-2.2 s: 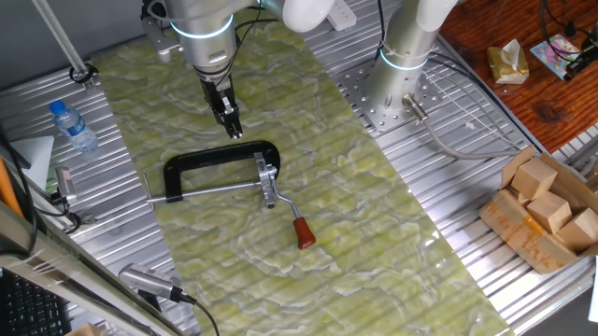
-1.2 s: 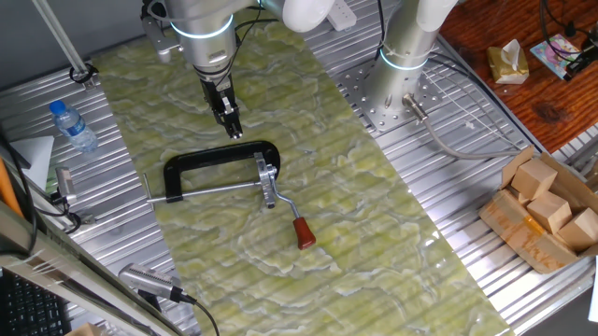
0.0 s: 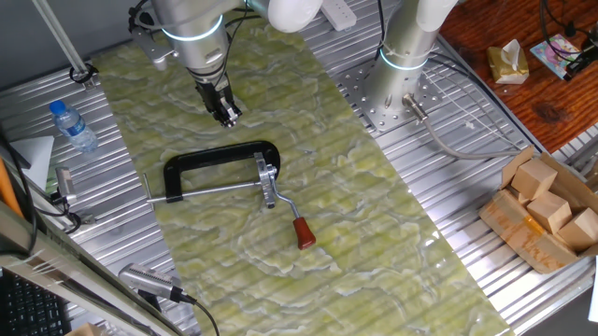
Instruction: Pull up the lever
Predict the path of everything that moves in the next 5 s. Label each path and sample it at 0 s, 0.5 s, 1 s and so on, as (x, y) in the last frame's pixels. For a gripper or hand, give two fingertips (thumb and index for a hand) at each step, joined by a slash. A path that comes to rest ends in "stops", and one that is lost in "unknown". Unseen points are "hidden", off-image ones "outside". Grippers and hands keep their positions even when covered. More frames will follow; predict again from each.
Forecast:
colorful tissue packet: (558, 56) (558, 56) (558, 56) (558, 56) (558, 56) (558, 56) (558, 56) (558, 56) (558, 56) (575, 54) (586, 53)
black robot gripper: (228, 127)/(233, 123) (228, 127)/(233, 123) (227, 126)/(233, 122) (229, 127)/(235, 123) (232, 129)/(239, 125) (236, 131)/(243, 127) (236, 134)/(243, 130) (235, 137)/(243, 133) (235, 140)/(242, 135) (229, 138)/(236, 136) (236, 147)/(243, 146)
human hand: outside outside outside outside outside outside outside outside (579, 22)/(562, 21) (588, 33)/(574, 28) (593, 39)/(581, 33)

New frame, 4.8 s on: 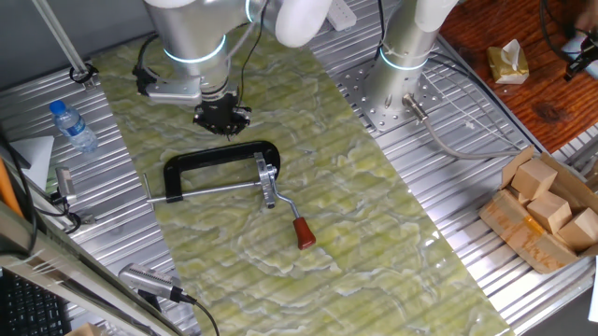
black robot gripper: (226, 137)/(233, 136) (251, 161)/(258, 160) (254, 168)/(261, 167) (255, 166)/(262, 165) (256, 168)/(263, 166) (261, 177)/(268, 174) (270, 192)/(277, 189) (276, 198)/(283, 195) (280, 202)/(287, 200) (283, 204)/(289, 201) (285, 205)/(291, 202)

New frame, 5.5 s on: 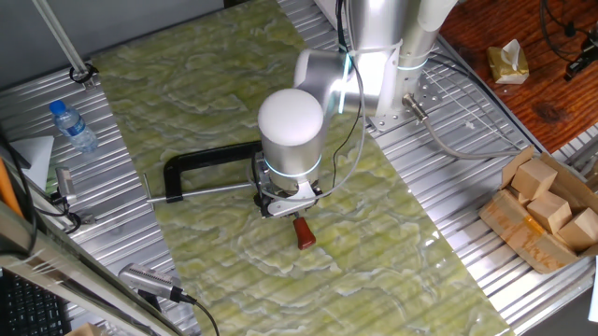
black C-clamp: (217, 170) (217, 170) (217, 170) (217, 170) (216, 168) (215, 166) (213, 164) (211, 161) (210, 159) (208, 157) (207, 155)
metal lever with red handle: (285, 201) (285, 201) (286, 200) (286, 199) (284, 198) (280, 197) (276, 195) (272, 194) (269, 192) (265, 191) (261, 189)

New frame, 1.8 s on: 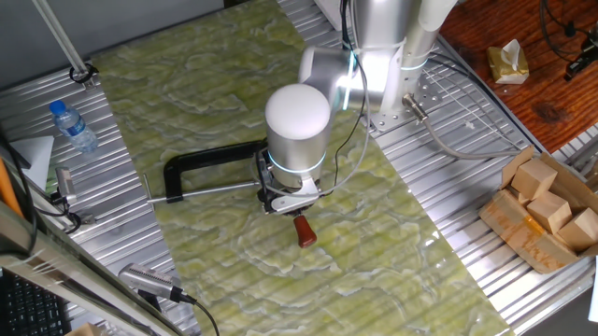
black C-clamp: (217, 169) (215, 167) (214, 165) (212, 162) (211, 160) (209, 158) (207, 156) (206, 154) (204, 151) (203, 149) (201, 147)
metal lever with red handle: (286, 199) (282, 197) (278, 196) (274, 194) (270, 193) (266, 191) (262, 190) (258, 188) (254, 187) (250, 185) (246, 184)
black robot gripper: (292, 204)/(295, 203) (291, 203)/(295, 201) (290, 202)/(294, 200) (289, 201)/(294, 199) (288, 200)/(293, 198) (287, 198)/(293, 197) (286, 197)/(292, 195) (285, 196)/(291, 194) stops

